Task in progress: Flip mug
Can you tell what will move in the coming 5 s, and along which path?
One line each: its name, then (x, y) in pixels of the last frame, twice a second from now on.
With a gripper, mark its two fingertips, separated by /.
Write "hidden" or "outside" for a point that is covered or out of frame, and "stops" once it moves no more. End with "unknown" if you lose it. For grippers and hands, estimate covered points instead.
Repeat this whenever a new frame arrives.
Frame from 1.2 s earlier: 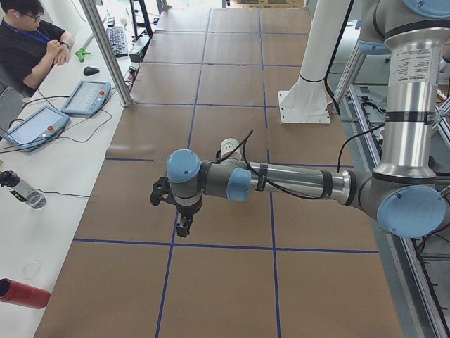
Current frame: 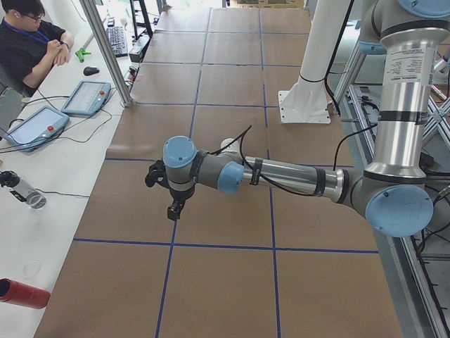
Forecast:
white mug with black handle: (229, 150) (229, 150) (229, 150) (229, 149) (228, 147) (228, 144) (229, 139) (230, 133) (222, 123) (212, 111) (204, 101)
robot gripper: (172, 220)/(176, 217) (194, 194)/(198, 192) (216, 167)/(221, 167) (226, 151)/(230, 151) (224, 144)/(229, 144) (223, 137)/(228, 138) (225, 132)/(230, 133) (227, 127)/(231, 128) (219, 117)/(222, 116) (210, 106)/(212, 103) (202, 96)/(203, 91)

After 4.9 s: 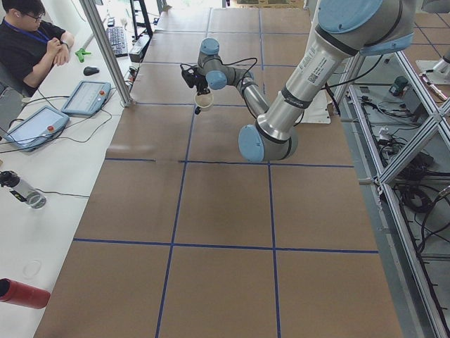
white mug with black handle: (203, 101) (211, 101) (216, 101) (220, 100) (223, 100) stops
robot gripper: (202, 96)/(202, 91) (208, 94)/(211, 90) (214, 92)/(218, 88) (219, 89)/(223, 84) (225, 86)/(229, 81) (207, 127)/(211, 122) (185, 174)/(190, 170) (169, 219)/(173, 215) (186, 250)/(189, 245) (191, 257)/(193, 252) (192, 256)/(194, 252)

